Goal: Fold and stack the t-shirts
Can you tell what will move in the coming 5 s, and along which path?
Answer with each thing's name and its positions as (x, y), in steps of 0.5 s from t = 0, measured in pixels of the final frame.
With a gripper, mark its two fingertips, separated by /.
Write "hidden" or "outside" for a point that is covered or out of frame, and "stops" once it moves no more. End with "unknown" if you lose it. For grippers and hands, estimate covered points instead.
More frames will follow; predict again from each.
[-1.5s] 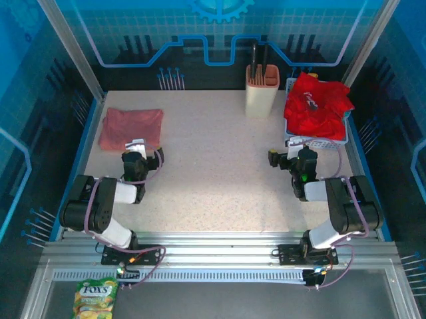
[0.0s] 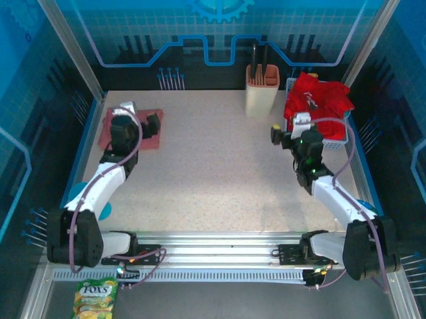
red t-shirt with teddy bear print: (317, 106) (317, 106) (317, 106) (312, 106) (286, 106) (260, 106) (261, 132) (262, 154) (255, 160) (243, 156) (205, 146)
robot's left gripper: (131, 116)/(155, 123) (144, 126)/(166, 133) (154, 151)/(174, 156) (154, 154)/(174, 159) (159, 149)/(178, 154) (160, 147)/(179, 151) (159, 148)/(178, 151) (169, 150)/(187, 153) (174, 152)/(191, 156) (168, 152)/(185, 155) (157, 144)/(175, 146)
robot's right gripper: (281, 123)/(306, 123) (298, 101)/(318, 108) (304, 115)/(318, 120) (313, 111)/(314, 111) (288, 85)/(288, 85) (238, 71)/(238, 70) (239, 114)/(240, 114) (238, 153)/(257, 152) (267, 155)/(285, 163) (246, 134)/(246, 134) (209, 109)/(210, 109)

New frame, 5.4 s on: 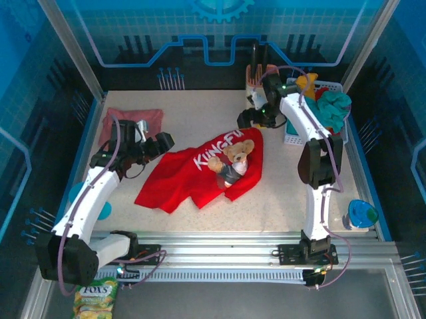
red t-shirt with teddy bear print: (205, 169) (205, 169) (205, 169) (206, 168) (210, 153) (209, 151) (208, 150) (207, 149) (209, 147) (217, 156) (212, 164)
robot's left gripper: (158, 149)/(175, 150) (155, 170)/(172, 169) (149, 186)/(164, 186) (159, 185)/(159, 185) (149, 134)/(150, 134) (162, 123)/(162, 123) (165, 117)/(166, 117) (161, 113)/(161, 113) (153, 111)/(153, 111) (158, 131)/(159, 131) (146, 150)/(146, 150)
robot's right gripper: (241, 126)/(258, 127) (248, 175)/(267, 175) (228, 186)/(245, 188) (250, 181)/(251, 181) (278, 94)/(300, 101) (227, 181)/(249, 179) (174, 181)/(198, 176) (209, 177)/(209, 177) (250, 129)/(250, 129) (245, 160)/(245, 160) (240, 195)/(260, 194)

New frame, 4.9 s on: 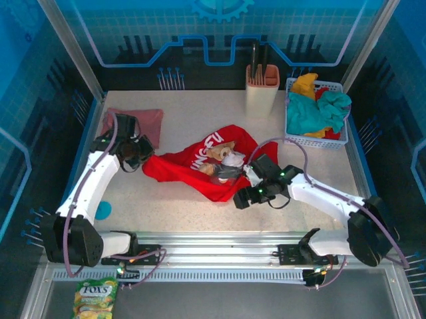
red t-shirt with teddy bear print: (214, 165) (206, 163) (204, 162) (204, 162) (205, 153) (206, 138) (208, 120) (210, 102) (212, 103) (214, 123) (215, 151)
robot's left gripper: (152, 156)/(152, 156) (141, 145)/(141, 145) (142, 146)/(142, 146) (142, 148)/(142, 148) (146, 146)/(146, 146) (124, 96)/(125, 96) (125, 57)/(125, 57) (148, 35)/(148, 35) (144, 12)/(144, 12) (160, 137)/(160, 137) (153, 186)/(153, 185)
robot's right gripper: (238, 200)/(256, 196) (247, 177)/(259, 180) (249, 174)/(259, 178) (249, 169)/(255, 172) (259, 157)/(259, 157) (310, 110)/(310, 110) (324, 75)/(325, 75) (293, 61)/(293, 61) (319, 51)/(319, 51) (286, 160)/(287, 160) (300, 193)/(301, 193)

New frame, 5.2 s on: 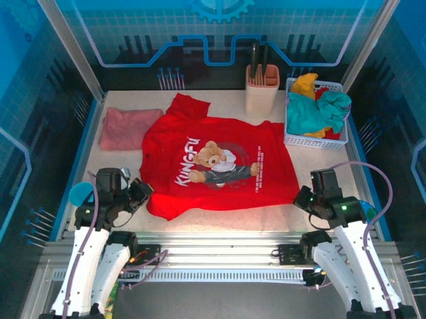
robot's left gripper: (153, 194)/(153, 194) (144, 206)/(160, 201) (147, 154)/(165, 152) (150, 137)/(168, 137) (150, 137)/(168, 137) (152, 137)/(168, 137) (155, 141)/(170, 141) (155, 140)/(170, 141) (156, 141)/(170, 140) (156, 132)/(169, 131) (160, 122)/(173, 122)
robot's right gripper: (302, 197)/(302, 197) (294, 192)/(309, 204) (275, 162)/(294, 172) (250, 124)/(267, 134) (269, 116)/(284, 128) (278, 112)/(290, 121) (278, 122)/(288, 128) (279, 122)/(287, 127) (284, 125)/(284, 126) (283, 117)/(283, 117) (287, 165)/(287, 165)

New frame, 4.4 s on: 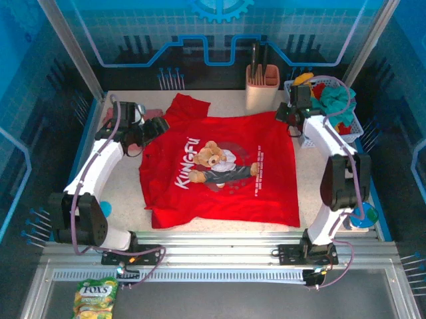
red t-shirt with teddy bear print: (218, 165) (216, 168) (215, 171) (213, 173) (213, 173) (213, 173) (213, 175) (214, 179) stops
robot's left gripper: (157, 134)/(170, 133) (158, 123)/(171, 122) (176, 108)/(188, 109) (195, 114)/(207, 119) (199, 123)/(208, 129) (202, 124)/(202, 124) (193, 112)/(193, 112) (178, 149)/(186, 151) (197, 119)/(206, 124) (204, 136)/(212, 143) (204, 142)/(204, 142)
robot's right gripper: (286, 113)/(286, 113) (284, 161)/(285, 161) (284, 169)/(285, 170) (280, 171)/(281, 171) (279, 171)/(280, 171) (282, 171)/(282, 171) (286, 169)/(286, 169) stops

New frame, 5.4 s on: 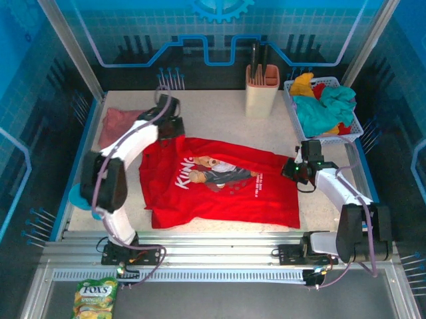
robot's left gripper: (178, 134)/(179, 134) (151, 162)/(160, 160) (159, 153)/(168, 151) (181, 137)/(189, 139) (174, 145)/(182, 148) (178, 149)/(183, 152) (181, 158)/(181, 158) (169, 174)/(185, 181) (152, 153)/(166, 154) (147, 160)/(159, 155) (151, 162)/(157, 159)

